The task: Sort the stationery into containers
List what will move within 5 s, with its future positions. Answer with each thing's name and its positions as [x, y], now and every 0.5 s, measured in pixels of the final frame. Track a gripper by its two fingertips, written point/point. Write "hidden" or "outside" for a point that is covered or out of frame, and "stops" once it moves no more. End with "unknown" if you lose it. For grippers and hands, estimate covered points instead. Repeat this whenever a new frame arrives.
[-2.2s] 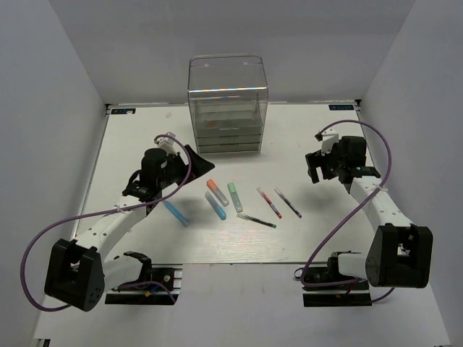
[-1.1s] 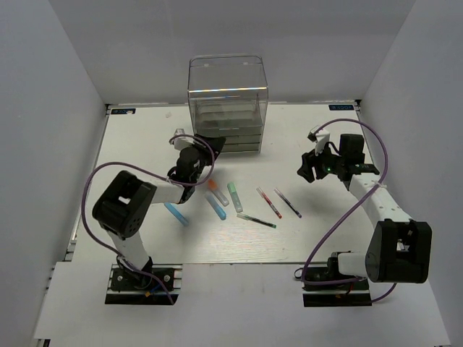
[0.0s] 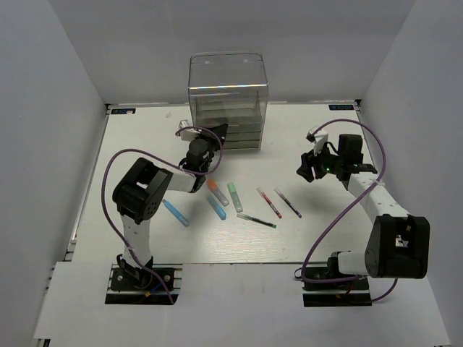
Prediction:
robot's right gripper: [297, 171]/[308, 163] [294, 179]/[303, 169] [283, 193]/[292, 182] [284, 195]/[295, 185] [282, 194]/[293, 183] [282, 193]/[293, 182] [282, 193]/[293, 182] [282, 194]/[294, 183] stops

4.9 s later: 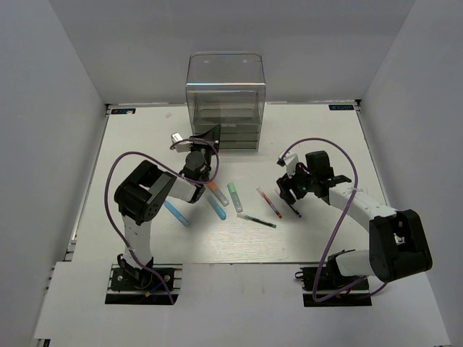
purple pen: [288, 203] [288, 203] [288, 203] [288, 203] [288, 203] [287, 196] [283, 179] [257, 146] [244, 130] [243, 120] [241, 117]
robot's left gripper: [219, 125]/[219, 125] [221, 124]/[221, 124] [220, 117]/[220, 117] [220, 115]/[220, 115] [220, 114]/[220, 114] stops
robot's right gripper: [280, 196]/[291, 184] [278, 197]/[288, 185] [278, 201]/[288, 189] [279, 195]/[288, 185] [280, 197]/[287, 188] [281, 193]/[281, 193] [272, 174]/[272, 174] [247, 145]/[247, 145] [235, 130]/[235, 130] [236, 118]/[236, 118] [234, 117]/[234, 117]

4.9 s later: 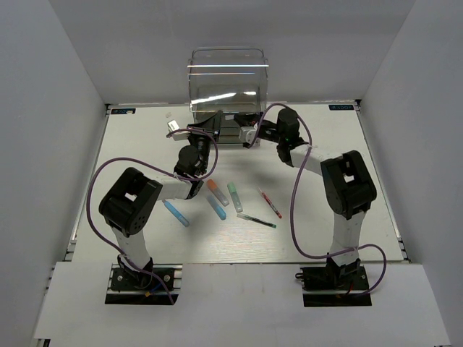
red pen: [269, 202] [269, 202] [269, 202] [269, 202] [269, 202] [269, 202] [269, 202] [272, 195] [262, 178] [241, 135] [241, 121]
robot's right gripper: [235, 117]/[235, 116] [236, 115]/[236, 115] [236, 119]/[237, 112] [241, 135]/[241, 134] [258, 190]/[262, 176] [267, 200]/[273, 192] [261, 200]/[268, 192] [263, 192]/[264, 191] [252, 173]/[253, 171] [232, 133]/[232, 130] [233, 114]/[233, 112]

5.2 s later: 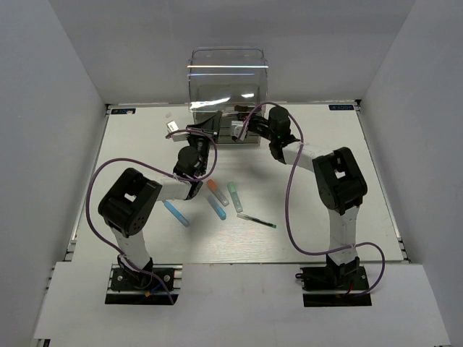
green pen: [257, 220] [257, 220] [257, 220] [257, 220] [257, 220] [257, 220] [256, 219] [256, 217] [257, 190] [247, 145] [239, 118]
robot's right gripper: [236, 108]/[236, 107] [236, 112]/[236, 108] [239, 121]/[241, 113] [246, 161]/[246, 151] [253, 213]/[252, 202] [249, 221]/[249, 211] [247, 221]/[248, 212] [247, 216]/[247, 216] [247, 181]/[247, 181] [232, 132]/[232, 132] [231, 112]/[231, 112]

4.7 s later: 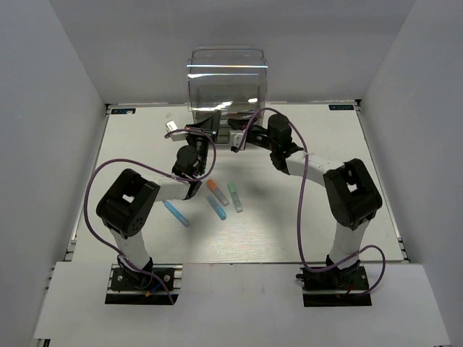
green pen: [240, 124] [239, 114] [237, 115] [236, 116] [235, 123] stops
robot's left gripper: [218, 111]/[218, 111] [218, 111]/[218, 111] [219, 109]/[219, 109] [219, 109]/[219, 109] [217, 123]/[218, 122] [216, 144]/[220, 135] [224, 141]/[225, 139] [227, 137]/[228, 133] [226, 132]/[226, 132] [226, 139]/[226, 139] [227, 151]/[228, 148]
robot's right gripper: [229, 120]/[229, 120] [234, 109]/[234, 109] [233, 118]/[236, 107] [239, 136]/[239, 136] [256, 172]/[262, 150] [264, 178]/[274, 159] [272, 172]/[272, 171] [273, 172]/[273, 171] [273, 173]/[274, 171] [271, 176]/[274, 171] [270, 178]/[275, 170]

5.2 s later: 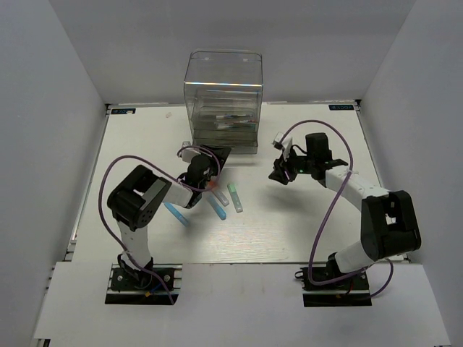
green-capped highlighter: [235, 197] [235, 197] [235, 197] [236, 197] [238, 196] [239, 185] [236, 145] [233, 137] [232, 145] stops
blue-capped highlighter: [216, 206] [216, 206] [216, 206] [216, 206] [216, 206] [216, 206] [216, 206] [215, 207] [214, 208] [216, 202] [221, 176]
robot's left gripper: [225, 158]/[230, 149] [224, 165]/[230, 154] [196, 190]/[206, 175] [178, 212]/[190, 195] [178, 211]/[190, 195] [192, 211]/[205, 197] [200, 207]/[213, 194] [204, 205]/[215, 196] [210, 204]/[214, 201] [211, 201]/[214, 199] [218, 160]/[221, 157]
robot's right gripper: [268, 176]/[273, 168] [263, 185]/[268, 174] [242, 196]/[248, 185] [230, 194]/[240, 184] [235, 193]/[239, 190] [231, 181]/[233, 176] [227, 135]/[230, 130] [227, 133]/[228, 127] [228, 144]/[231, 131] [231, 150]/[238, 129] [250, 161]/[252, 158]

